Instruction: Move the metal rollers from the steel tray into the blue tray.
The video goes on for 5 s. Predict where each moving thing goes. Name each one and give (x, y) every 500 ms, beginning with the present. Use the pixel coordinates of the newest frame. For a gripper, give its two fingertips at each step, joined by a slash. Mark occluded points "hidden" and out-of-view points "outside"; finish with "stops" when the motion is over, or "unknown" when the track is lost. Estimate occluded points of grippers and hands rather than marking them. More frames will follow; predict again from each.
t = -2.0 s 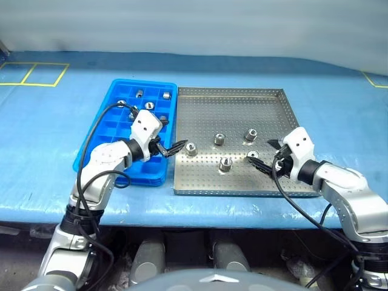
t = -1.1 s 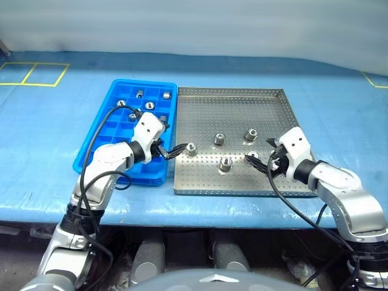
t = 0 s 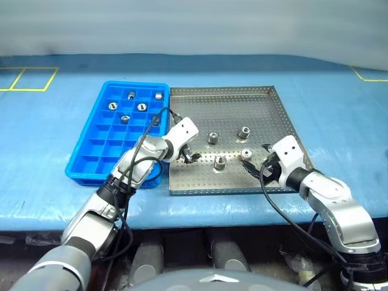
metal roller: (186, 148) (186, 151) hidden (188, 136) (156, 118) hidden (106, 132) (89, 139) (87, 140) (84, 141) hidden
metal roller: (213, 138) (211, 138) (212, 138) (213, 138) (214, 138) (218, 139) (218, 139) (203, 136) (201, 138) (150, 117) (118, 140)
metal roller: (220, 162) (218, 162) (219, 162) (219, 162) (220, 163) (224, 163) (224, 163) (212, 161) (210, 160) (209, 160) (223, 163)
metal roller: (244, 132) (242, 132) (242, 132) (244, 132) (245, 132) (249, 133) (249, 133) (233, 129) (231, 129) (230, 129) (247, 134)
metal roller: (246, 154) (244, 153) (245, 154) (246, 154) (246, 154) (250, 156) (250, 156) (236, 150) (235, 150) (233, 150) hidden
metal roller: hidden hidden hidden hidden hidden hidden hidden (263, 157) (261, 156) (259, 155) (276, 163)
left gripper: (201, 156)/(187, 139) (199, 160)/(188, 145) (200, 153)/(192, 143) (196, 138)/(186, 130) (152, 122)/(140, 117) (124, 123)/(110, 119) (179, 108)/(159, 100) (213, 132)/(196, 126) (209, 138)/(197, 132) (161, 119)/(149, 113) (129, 142)/(115, 135)
right gripper: (241, 160)/(262, 145) (243, 157)/(264, 142) (242, 153)/(265, 138) (242, 152)/(265, 138) (240, 153)/(263, 140) (239, 155)/(262, 143) (246, 153)/(270, 143) (252, 159)/(279, 149) (251, 159)/(278, 150) (233, 159)/(256, 145) (201, 171)/(217, 150)

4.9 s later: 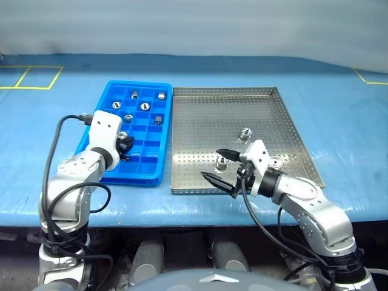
metal roller: hidden (110, 129) (110, 129) (93, 137) (75, 146) (75, 145) (90, 137) hidden hidden (101, 132) (100, 133)
metal roller: (122, 136) (100, 153) hidden (79, 171) (67, 180) (67, 180) (80, 170) hidden hidden (91, 163) (89, 164)
metal roller: (222, 162) (226, 163) (227, 164) (215, 161) (203, 159) (188, 144) hidden hidden hidden (112, 152) (111, 152)
metal roller: (246, 134) (251, 134) (252, 135) (237, 131) (221, 127) (222, 127) (235, 131) (244, 133) stops
metal roller: hidden hidden hidden (236, 150) (225, 147) (226, 148) (238, 151) (246, 155) hidden (248, 154) (245, 154)
metal roller: (275, 163) (280, 165) (281, 165) (266, 158) (251, 152) (252, 152) hidden (274, 163) (275, 163) hidden hidden
left gripper: (133, 139)/(120, 132) (111, 155)/(96, 149) (165, 130)/(142, 121) (214, 152)/(199, 140) (215, 157)/(205, 148) (203, 140)/(193, 133) (141, 125)/(129, 122) (119, 136)/(104, 135) (133, 128)/(113, 126) (180, 132)/(163, 123) (198, 153)/(184, 141)
right gripper: (201, 172)/(216, 151) (204, 166)/(220, 146) (211, 162)/(230, 144) (229, 170)/(251, 155) (235, 169)/(259, 154) (230, 166)/(253, 152) (224, 165)/(245, 150) (220, 164)/(239, 147) (222, 159)/(241, 145) (237, 138)/(257, 132) (234, 128)/(251, 123)

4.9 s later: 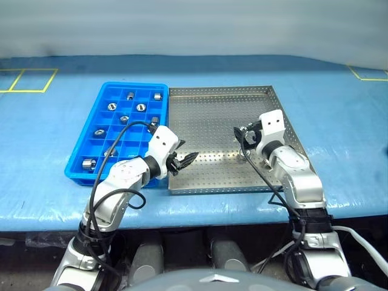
metal roller: (99, 133) (100, 133) hidden (119, 124) (125, 122) (125, 123) (114, 127) (107, 129) (105, 130) (107, 129) (117, 125)
metal roller: (89, 164) (90, 164) (91, 162) (101, 156) (111, 151) (112, 151) (102, 157) (96, 159) (94, 161) (92, 161) (107, 153)
metal roller: (110, 152) (112, 152) hidden (128, 144) (132, 143) (132, 143) (122, 146) (117, 149) (114, 150) (116, 149) (125, 145)
metal roller: (242, 132) (243, 132) (211, 120) (176, 117) (159, 122) (156, 126) (147, 129) hidden hidden hidden (151, 129)
metal roller: (245, 154) (245, 156) hidden (261, 164) (265, 166) (266, 166) (254, 158) (246, 154) (242, 151) (213, 150) (157, 148)
metal roller: hidden hidden (275, 163) (284, 169) (294, 176) (299, 180) hidden hidden hidden hidden (287, 172)
left gripper: (199, 153)/(185, 141) (195, 152)/(181, 140) (163, 141)/(146, 132) (134, 136)/(114, 130) (125, 138)/(103, 134) (142, 143)/(122, 137) (182, 149)/(166, 139) (191, 148)/(176, 138) (180, 144)/(165, 135) (158, 144)/(141, 136) (122, 151)/(102, 144)
right gripper: (234, 127)/(253, 123) (232, 132)/(244, 122) (200, 117)/(212, 110) (165, 118)/(177, 110) (145, 123)/(157, 112) (162, 127)/(177, 116) (213, 141)/(228, 133) (231, 146)/(246, 140) (228, 146)/(241, 139) (199, 148)/(211, 139) (140, 151)/(152, 139)

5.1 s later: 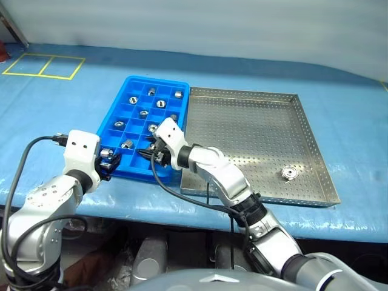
metal roller: (119, 124) (126, 122) (124, 123) (108, 129) (104, 130) (104, 130) (104, 130) (111, 128) (117, 125) stops
metal roller: (107, 153) (112, 150) hidden (93, 161) (93, 161) (93, 161) (94, 161) (100, 158) (104, 155) hidden hidden
metal roller: (127, 144) (133, 143) hidden (115, 150) (115, 150) (115, 150) (115, 150) hidden hidden hidden (127, 145)
metal roller: (153, 128) hidden (157, 128) (143, 131) (139, 132) (139, 132) hidden (149, 130) (151, 129) stops
metal roller: (152, 147) (144, 152) (147, 158) (135, 160) (132, 161) hidden hidden (141, 159) stops
metal roller: (289, 173) (295, 177) (296, 178) hidden (276, 163) (275, 162) (264, 157) (225, 143) (190, 139) (179, 142) (168, 146)
left gripper: (120, 154)/(100, 147) (128, 157)/(109, 150) (162, 152)/(146, 144) (191, 153)/(176, 144) (198, 153)/(184, 144) (195, 153)/(181, 143) (187, 151)/(172, 142) (167, 149)/(151, 142) (153, 149)/(136, 143) (146, 147)/(128, 142) (138, 146)/(120, 141)
right gripper: (136, 150)/(147, 138) (133, 148)/(145, 135) (181, 131)/(197, 121) (235, 146)/(250, 138) (261, 153)/(277, 146) (264, 156)/(279, 150) (253, 153)/(267, 148) (214, 138)/(228, 132) (176, 135)/(189, 127) (163, 138)/(176, 129) (149, 142)/(163, 132)

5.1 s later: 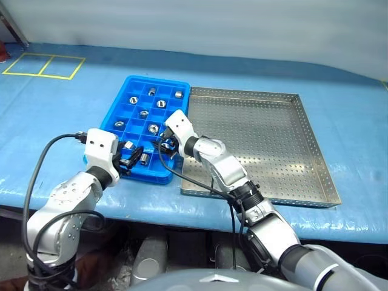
metal roller: (119, 124) hidden (105, 130) (106, 129) (105, 130) (104, 130) hidden hidden hidden hidden (107, 129)
metal roller: hidden (104, 155) (94, 161) (95, 160) (94, 161) (93, 161) (99, 158) (104, 155) (102, 156) (98, 158) (96, 159)
metal roller: (129, 145) hidden (116, 150) (116, 150) (116, 150) (115, 150) hidden hidden hidden hidden (118, 149)
metal roller: (167, 148) (162, 150) hidden hidden hidden hidden (158, 150) (164, 149) hidden hidden hidden
left gripper: (143, 147)/(125, 141) (162, 142)/(146, 135) (178, 139)/(162, 132) (178, 139)/(164, 131) (177, 138)/(162, 130) (175, 136)/(159, 129) (169, 137)/(152, 130) (164, 137)/(147, 130) (168, 140)/(151, 132) (172, 136)/(156, 129) (176, 133)/(160, 126)
right gripper: (151, 141)/(165, 131) (205, 138)/(225, 129) (228, 148)/(248, 139) (226, 145)/(246, 136) (229, 142)/(249, 133) (232, 138)/(253, 128) (226, 140)/(247, 129) (224, 140)/(244, 128) (227, 142)/(247, 129) (234, 137)/(255, 125) (239, 133)/(261, 121)

